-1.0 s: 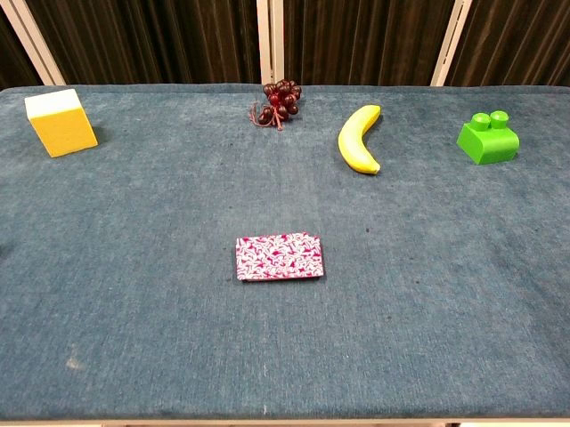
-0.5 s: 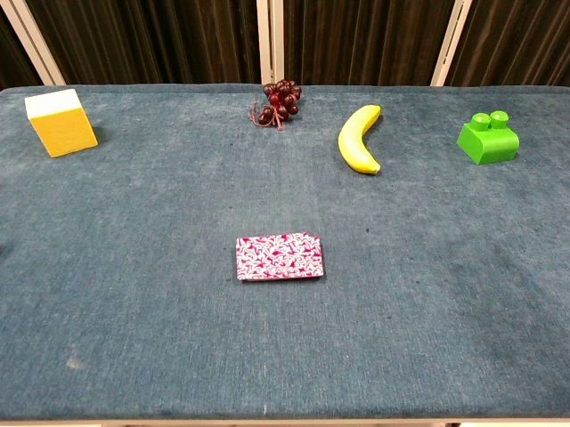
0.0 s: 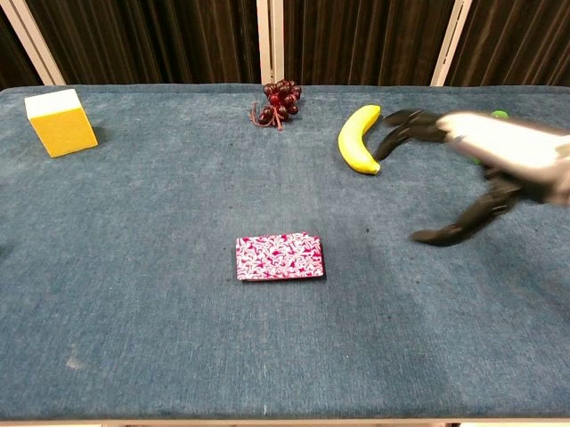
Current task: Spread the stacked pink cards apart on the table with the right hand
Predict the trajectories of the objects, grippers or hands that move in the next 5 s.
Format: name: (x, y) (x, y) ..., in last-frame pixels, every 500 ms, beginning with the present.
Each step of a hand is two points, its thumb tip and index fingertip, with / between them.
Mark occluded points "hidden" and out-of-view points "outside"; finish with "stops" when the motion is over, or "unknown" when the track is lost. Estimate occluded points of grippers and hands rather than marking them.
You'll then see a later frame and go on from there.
pink patterned card: (275, 257) (275, 257) (275, 257) (275, 257) (275, 256) (275, 247) (326, 197) (346, 194) (346, 200) hidden (346, 200)
right hand: (413, 237)/(377, 158) (298, 292)/(272, 227) (287, 289)/(265, 229) (283, 284)/(266, 232) (282, 282)/(267, 235) (282, 272)/(267, 227) (327, 220)/(316, 179) (346, 213)/(335, 177) (343, 222)/(319, 173) (307, 278)/(282, 230) (302, 283)/(280, 237)

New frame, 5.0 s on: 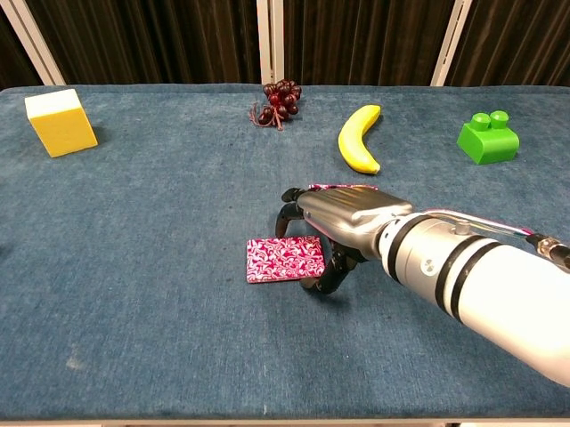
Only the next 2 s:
pink patterned card: (285, 259) (285, 260) (293, 246) (354, 239) (405, 249)
right hand: (302, 283)/(280, 237) (301, 282)/(279, 238) (308, 268)/(286, 224) (368, 262)/(344, 218) (435, 272)/(401, 213)

